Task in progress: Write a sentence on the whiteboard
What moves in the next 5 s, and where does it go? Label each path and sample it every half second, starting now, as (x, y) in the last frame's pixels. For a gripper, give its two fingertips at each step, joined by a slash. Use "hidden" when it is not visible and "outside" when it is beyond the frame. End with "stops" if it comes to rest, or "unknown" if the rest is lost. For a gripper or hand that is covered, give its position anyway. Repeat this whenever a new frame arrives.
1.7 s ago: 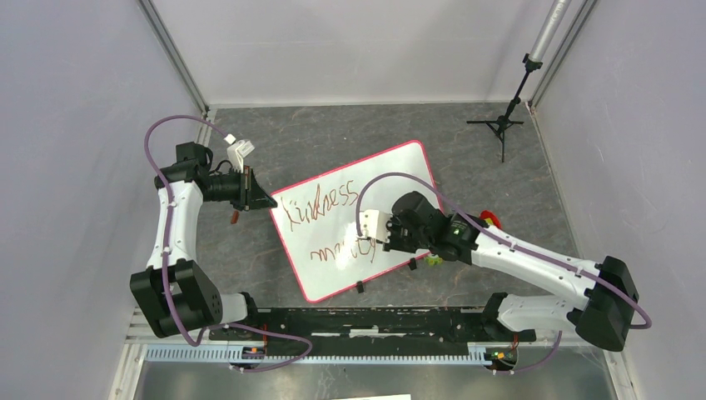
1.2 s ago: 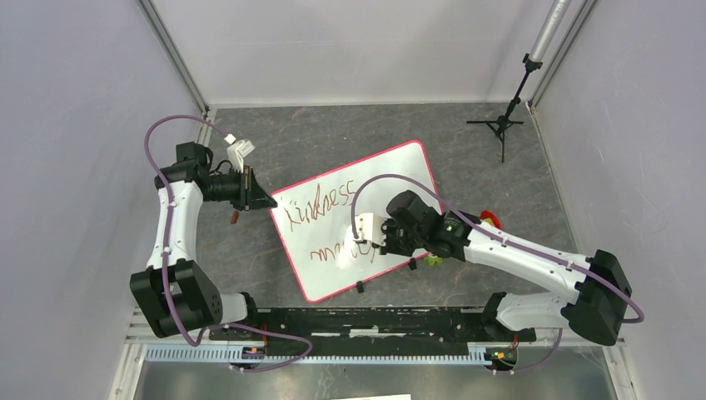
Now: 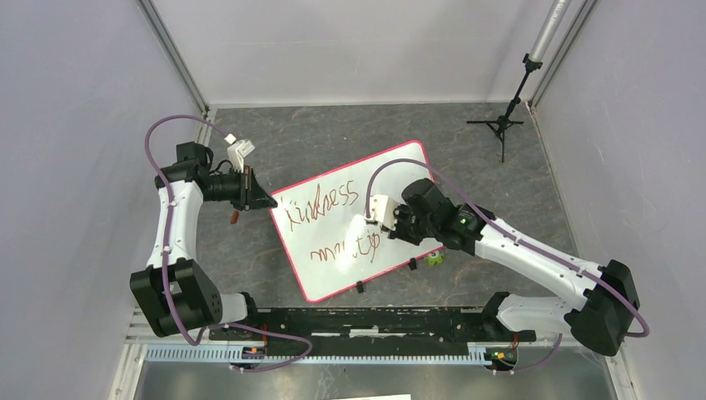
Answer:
white marker: (382, 228) (384, 234) (383, 230) (386, 228) (388, 232) (385, 226) (387, 224) (392, 228) (394, 231) (396, 228) (398, 226)
robot's right gripper: (394, 231)/(394, 229) (401, 238)/(402, 237) (398, 230)/(398, 228) (405, 226)/(405, 224) (406, 238)/(406, 236) (402, 222)/(402, 220) (403, 224)/(403, 222) (410, 225)/(410, 223) (414, 228)/(414, 227) (420, 225)/(421, 223) (418, 223)/(419, 221)

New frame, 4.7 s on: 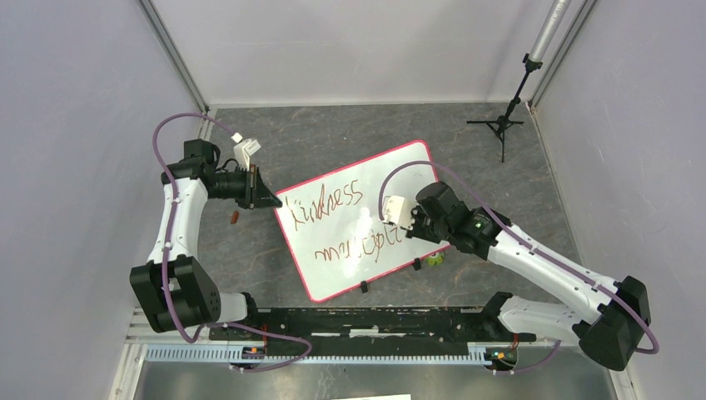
robot's right gripper: (420, 224)/(420, 222) (415, 224)/(416, 222) (414, 231)/(414, 229) (422, 228)/(423, 226) (426, 218)/(426, 216) (421, 219)/(422, 217) (426, 222)/(426, 220) (430, 233)/(430, 231) (423, 226)/(424, 225) (435, 234)/(436, 233) (428, 229)/(428, 227)

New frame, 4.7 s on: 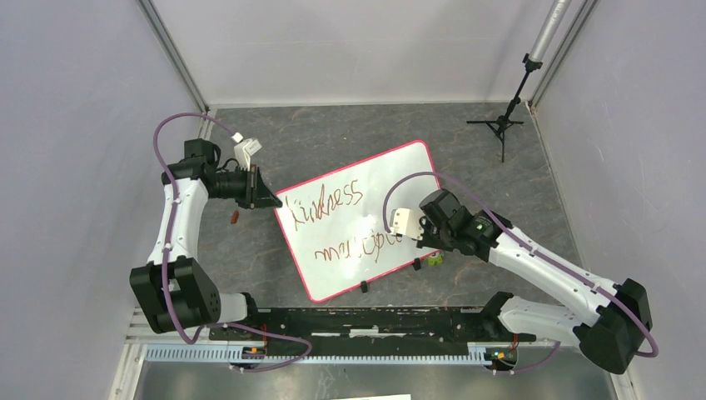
white marker: (406, 236) (400, 227) (400, 199) (400, 173) (399, 173) (397, 174) (396, 176) (389, 190) (391, 210) (390, 214) (389, 217)
red marker cap: (234, 218) (234, 218) (234, 218) (234, 218) hidden hidden hidden (299, 159) hidden hidden hidden
robot's left gripper: (280, 203)/(281, 204) (270, 198)/(283, 202) (212, 184)/(230, 183) (220, 217)/(233, 217) (226, 216)/(236, 217) (231, 217)/(233, 218) (223, 177)/(225, 178) (308, 181)/(308, 183) (336, 218)/(336, 221) (344, 221)/(344, 223) (348, 223)/(348, 225)
robot's right gripper: (436, 234)/(436, 233) (421, 223)/(421, 221) (407, 185)/(408, 183) (403, 172)/(404, 171) (400, 172)/(401, 171) (400, 172)/(401, 170) (400, 174)/(401, 173) (395, 189)/(395, 188) (390, 211)/(390, 210) (385, 216)/(384, 215) (384, 218)/(384, 217)

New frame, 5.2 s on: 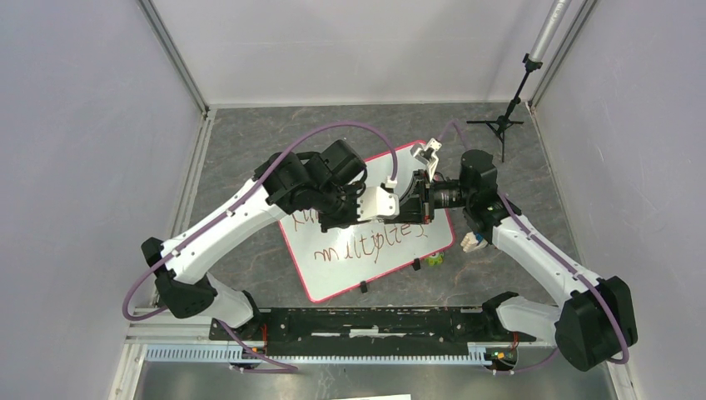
white marker: (389, 218) (389, 218) (389, 218) (387, 219) (385, 218) (384, 218) (374, 214) (384, 210) (384, 209) (382, 206) (350, 202)
red marker cap: hidden hidden hidden hidden hidden (372, 218) (357, 217) hidden hidden hidden hidden
robot's left gripper: (348, 223)/(348, 226) (347, 224)/(347, 226) (346, 224)/(346, 226) (347, 226)/(347, 228) (350, 228)/(350, 231) (359, 222)/(360, 225) (352, 191)/(358, 212) (353, 219)/(354, 237) (356, 221)/(356, 224) (357, 222)/(357, 224) (341, 197)/(342, 199)
robot's right gripper: (384, 219)/(384, 218) (384, 219)/(384, 218) (384, 219)/(383, 218) (382, 220)/(382, 219) (381, 221)/(381, 220) (379, 217)/(379, 216) (379, 212)/(378, 211) (378, 208)/(377, 208) (377, 211)/(377, 210) (378, 210)/(378, 209) (411, 165)/(414, 151)

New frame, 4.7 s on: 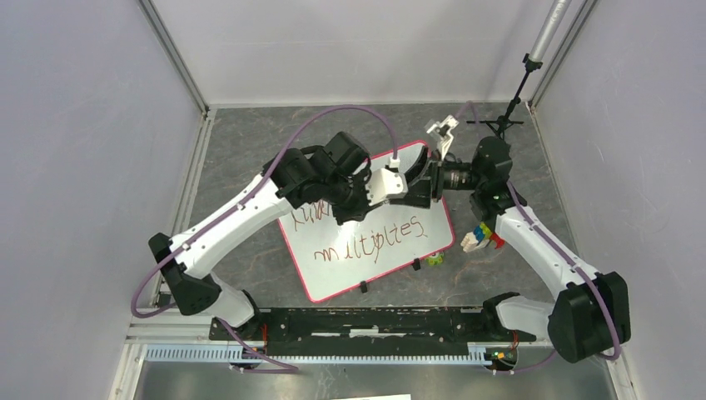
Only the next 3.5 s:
white marker: (375, 203) (332, 201) (289, 198) (251, 197) (258, 211) (269, 227) stops
robot's left gripper: (362, 215)/(363, 218) (306, 171)/(307, 172) (237, 182)/(239, 182) (251, 229)/(252, 229) (253, 237)/(256, 237) (252, 239)/(259, 239) (237, 210)/(259, 211) (216, 147)/(242, 151)
robot's right gripper: (390, 198)/(390, 187) (413, 166)/(419, 150) (419, 175)/(432, 158) (421, 180)/(436, 162) (421, 181)/(435, 163) (421, 181)/(436, 163) (434, 173)/(452, 154) (487, 159)/(513, 147)

